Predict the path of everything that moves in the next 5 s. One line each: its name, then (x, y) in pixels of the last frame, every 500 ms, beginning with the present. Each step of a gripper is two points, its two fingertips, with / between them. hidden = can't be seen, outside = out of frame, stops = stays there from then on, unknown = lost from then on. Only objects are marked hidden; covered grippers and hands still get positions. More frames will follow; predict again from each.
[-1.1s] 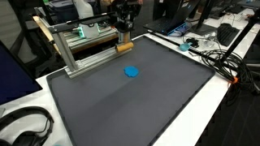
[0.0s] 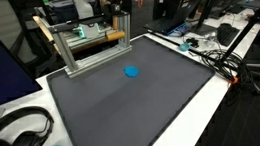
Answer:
gripper: (111, 10)/(118, 9) (109, 12)/(116, 11) (108, 12)/(114, 11) (106, 12)/(113, 10) (105, 12)/(114, 10) (103, 11)/(116, 8) (104, 10)/(117, 8) (104, 5)/(119, 3) outside outside (122, 0)/outside

